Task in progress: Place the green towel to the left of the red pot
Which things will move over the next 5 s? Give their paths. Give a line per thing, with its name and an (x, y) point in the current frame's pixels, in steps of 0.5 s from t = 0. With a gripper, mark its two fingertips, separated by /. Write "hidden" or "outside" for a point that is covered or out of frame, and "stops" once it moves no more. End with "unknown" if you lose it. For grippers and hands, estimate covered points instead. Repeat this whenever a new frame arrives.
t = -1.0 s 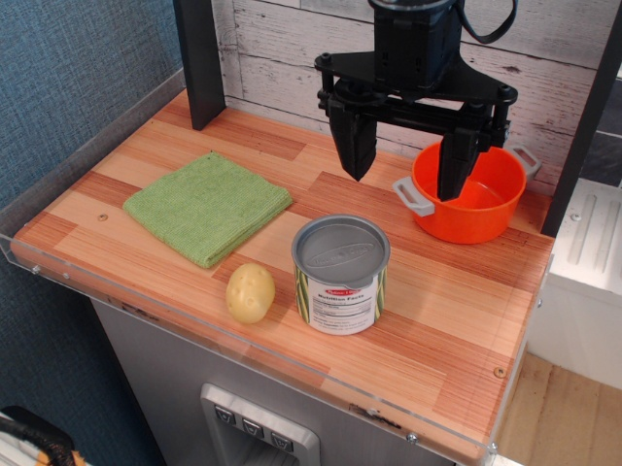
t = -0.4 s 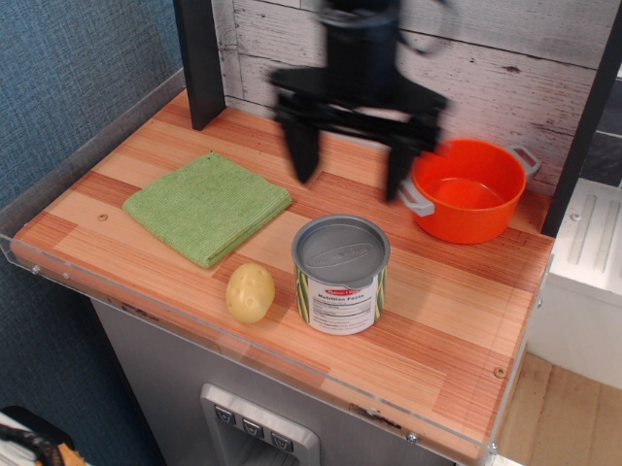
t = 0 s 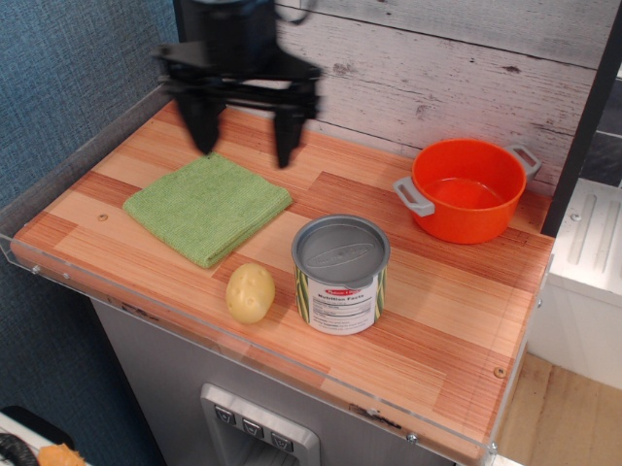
green towel: (208, 208) (208, 208) (208, 208) (218, 202) (239, 188) (290, 180) (335, 175) (338, 177) (335, 182) (332, 177) (330, 174)
black robot gripper: (206, 153)/(283, 167) (168, 167)/(205, 174) (175, 196)/(185, 198) (189, 208)/(199, 210) (213, 200)/(224, 201) (266, 192)/(277, 192) (313, 185)/(325, 186) (316, 188)/(331, 189) (311, 193)/(332, 194) (304, 148)/(352, 146) (272, 109)/(342, 108)

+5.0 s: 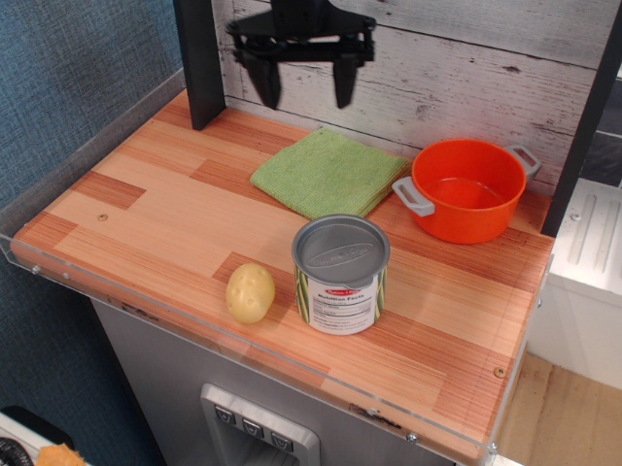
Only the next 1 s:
black robot gripper: (272, 109)/(342, 108) (187, 84)/(262, 87) (115, 48)/(191, 43)

